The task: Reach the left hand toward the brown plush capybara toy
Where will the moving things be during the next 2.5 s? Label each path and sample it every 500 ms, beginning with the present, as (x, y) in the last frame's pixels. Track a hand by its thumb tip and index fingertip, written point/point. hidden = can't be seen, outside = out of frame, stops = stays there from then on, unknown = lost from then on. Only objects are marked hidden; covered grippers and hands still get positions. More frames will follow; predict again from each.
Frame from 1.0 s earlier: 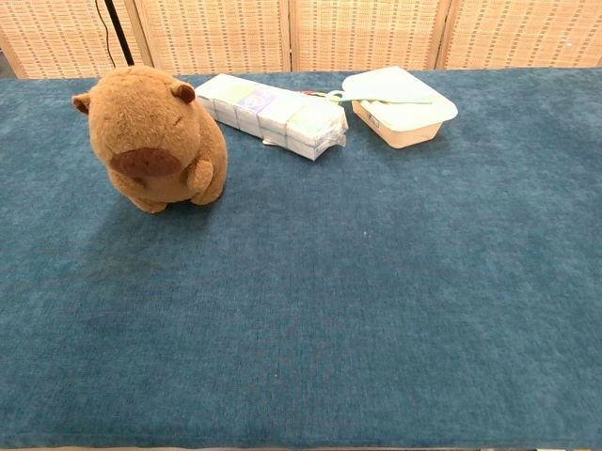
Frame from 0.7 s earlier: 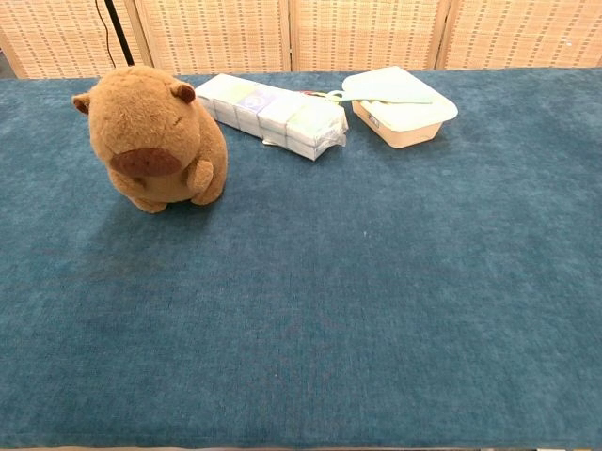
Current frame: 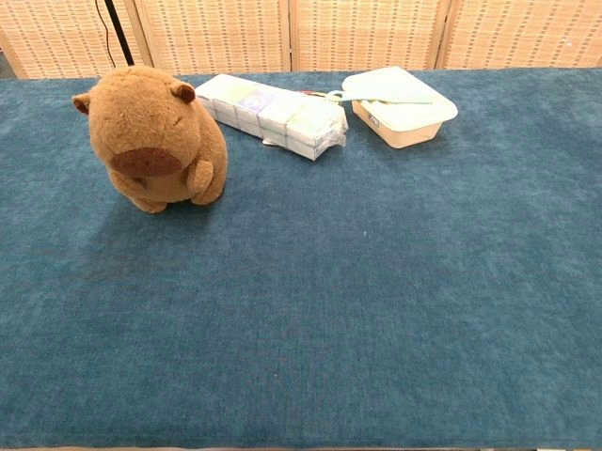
left robot hand: outside (7, 101)/(15, 68) (66, 113)/(71, 84) (88, 118)/(90, 93) (90, 111)/(91, 91) (87, 102)/(87, 91)

